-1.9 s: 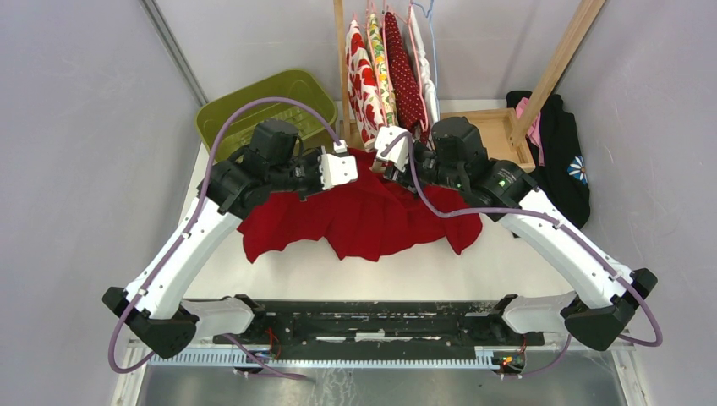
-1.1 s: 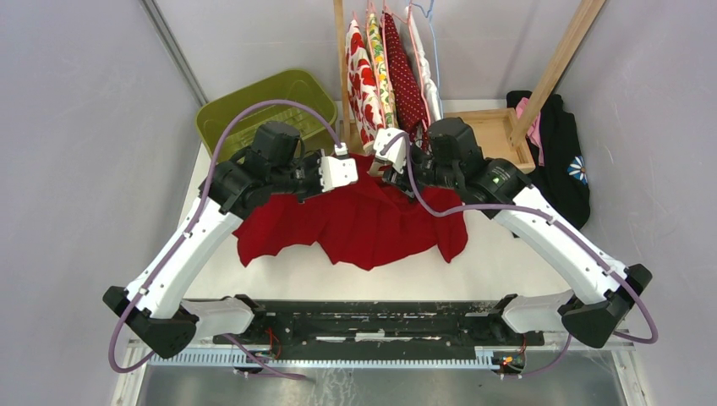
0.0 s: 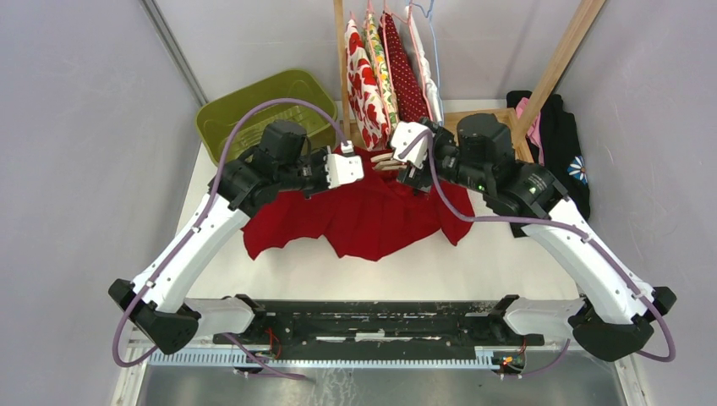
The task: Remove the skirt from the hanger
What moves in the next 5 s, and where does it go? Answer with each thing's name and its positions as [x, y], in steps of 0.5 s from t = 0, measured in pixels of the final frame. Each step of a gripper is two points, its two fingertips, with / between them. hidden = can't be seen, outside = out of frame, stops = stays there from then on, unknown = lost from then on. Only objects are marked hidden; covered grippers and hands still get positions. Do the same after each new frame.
robot's right gripper: [398, 168]/[409, 139] [392, 179]/[400, 152] [390, 190]/[394, 164] [392, 178]/[394, 162] [389, 181]/[391, 166] [388, 182]/[392, 167] [387, 177]/[392, 163] [393, 178]/[398, 162] [398, 165]/[409, 142] [406, 181]/[417, 160] [413, 172]/[413, 172]

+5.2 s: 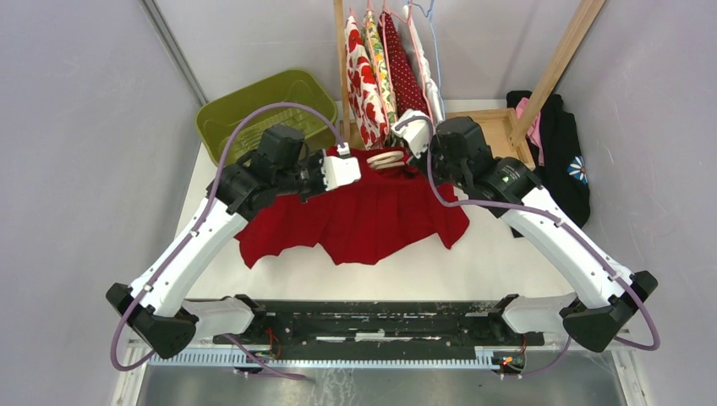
robot's right gripper: [420, 162]/[420, 162] [436, 136]/[436, 136] [437, 149]/[437, 149] [431, 162]/[431, 162] [440, 155]/[446, 149] [419, 150]/[426, 141] [402, 158]/[408, 144] [400, 168]/[405, 152] [397, 171]/[401, 156] [392, 172]/[396, 159] [391, 171]/[391, 171]

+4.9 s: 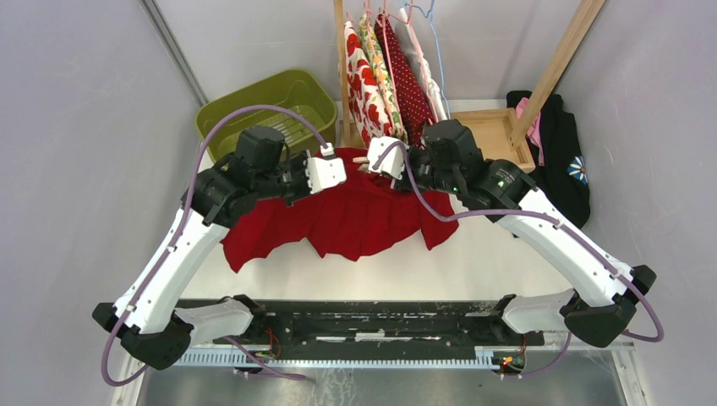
red skirt: [341, 210] [348, 209] [354, 209] [349, 210] [345, 211] [342, 213] [343, 216] [360, 211] [371, 208] [374, 203] [375, 196]
beige hanger: [373, 170] [378, 172] [381, 174] [377, 172] [373, 170] [371, 167] [372, 165] [375, 160] [377, 156] [378, 151] [379, 147]
robot's left gripper: [320, 180]/[321, 183] [327, 179]/[328, 183] [331, 181]/[332, 184] [331, 181]/[331, 184] [325, 186]/[326, 189] [322, 185]/[323, 188] [321, 184]/[322, 187] [330, 143]/[338, 162] [350, 138]/[356, 152] [363, 146]/[364, 147] [358, 160]/[359, 161]
robot's right gripper: [391, 170]/[391, 170] [394, 180]/[398, 163] [408, 161]/[417, 139] [409, 179]/[415, 155] [400, 181]/[406, 157] [397, 198]/[399, 178] [397, 192]/[398, 190] [399, 184]/[400, 182] [403, 186]/[403, 184] [405, 181]/[406, 179] [406, 172]/[407, 170]

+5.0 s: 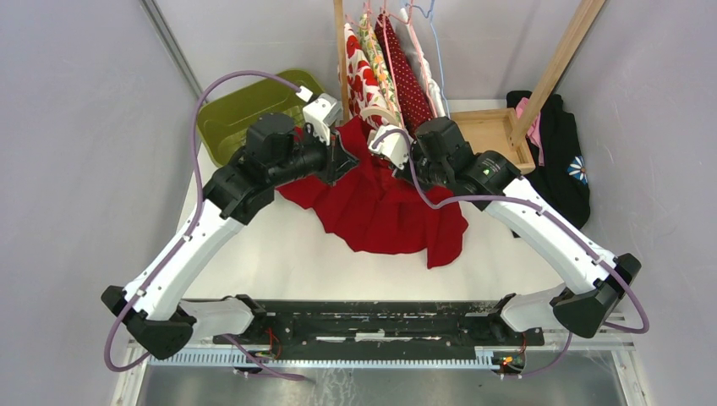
red skirt: [375, 196] [367, 196] [361, 195] [367, 197] [374, 200] [375, 201] [365, 199] [358, 192] [331, 167] [326, 159] [325, 155]
beige hanger: [379, 147] [376, 147] [373, 147] [374, 149] [374, 151] [374, 151] [375, 150] [370, 145] [356, 126] [354, 122] [353, 121]
robot's left gripper: [358, 160]/[360, 161] [372, 162]/[373, 163] [361, 164]/[361, 164] [336, 149]/[336, 149] [314, 120]/[320, 121] [344, 152]/[356, 155] [339, 168]/[370, 176] [339, 165]/[339, 165] [306, 118]/[306, 118] [308, 98]/[308, 98] [307, 103]/[307, 103]
robot's right gripper: [406, 172]/[407, 170] [402, 172]/[402, 170] [401, 171]/[402, 169] [402, 170]/[403, 168] [403, 177]/[403, 175] [402, 176]/[403, 174] [403, 175]/[404, 173] [402, 173]/[403, 171] [379, 154]/[380, 152] [374, 147]/[375, 146] [373, 148]/[374, 146]

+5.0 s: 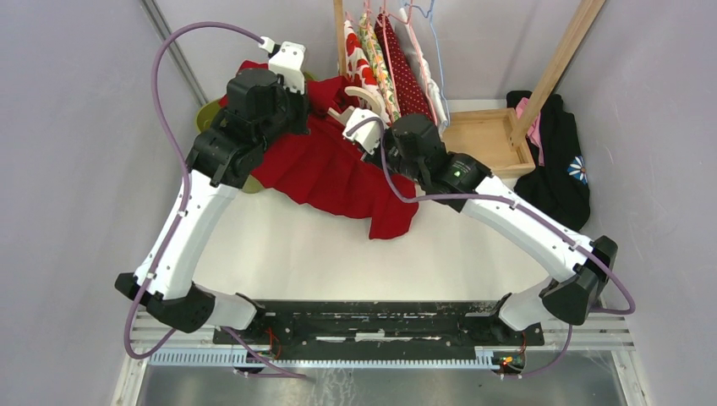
red skirt: [325, 155] [330, 158] [338, 164] [334, 163] [337, 165] [344, 168] [349, 167] [354, 166] [358, 170] stops
beige hanger: [353, 121] [346, 115] [340, 111] [341, 110] [346, 113] [351, 116] [354, 116] [357, 116] [360, 121] [363, 128] [365, 131]
robot's left gripper: [307, 103]/[307, 103] [311, 96]/[311, 96] [339, 91]/[339, 91] [337, 111]/[337, 111] [331, 136]/[331, 136] [369, 146]/[369, 146] [327, 142]/[348, 148] [258, 123]/[300, 127] [265, 114]/[304, 133] [278, 97]/[309, 130] [288, 106]/[312, 137]
robot's right gripper: [373, 149]/[374, 147] [365, 139]/[366, 137] [368, 144]/[369, 142] [374, 141]/[375, 139] [385, 141]/[386, 139] [379, 138]/[380, 136] [375, 136]/[376, 134] [381, 138]/[382, 136] [390, 142]/[391, 139] [395, 151]/[396, 149] [398, 150]/[399, 148]

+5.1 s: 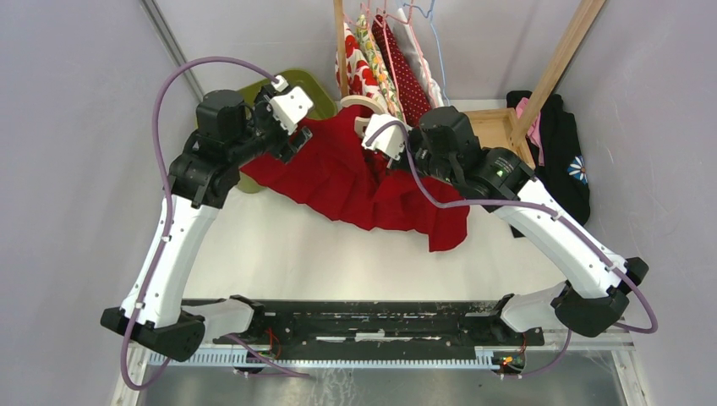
red skirt: [355, 175] [358, 179] [349, 175] [334, 171] [325, 167] [331, 165] [336, 166] [334, 158] [329, 172] [309, 208] [316, 208]
beige hanger: [365, 131] [359, 133] [351, 131] [355, 129] [358, 125] [353, 120] [340, 128] [340, 120] [328, 134] [317, 157] [322, 157]
robot's left gripper: [286, 109]/[307, 135] [288, 138]/[288, 138] [275, 127]/[275, 128] [267, 116]/[267, 116] [278, 116]/[278, 117] [276, 107]/[277, 107] [272, 103]/[273, 103] [274, 87]/[275, 88] [272, 94]/[287, 103] [285, 92]/[314, 113] [268, 113]/[303, 141]
robot's right gripper: [398, 150]/[399, 148] [400, 146]/[401, 143] [388, 148]/[389, 145] [380, 141]/[381, 139] [381, 150]/[382, 148] [374, 152]/[375, 150] [364, 162]/[365, 159] [364, 147]/[365, 145] [366, 159]/[367, 157] [340, 182]/[341, 180] [352, 175]/[352, 173]

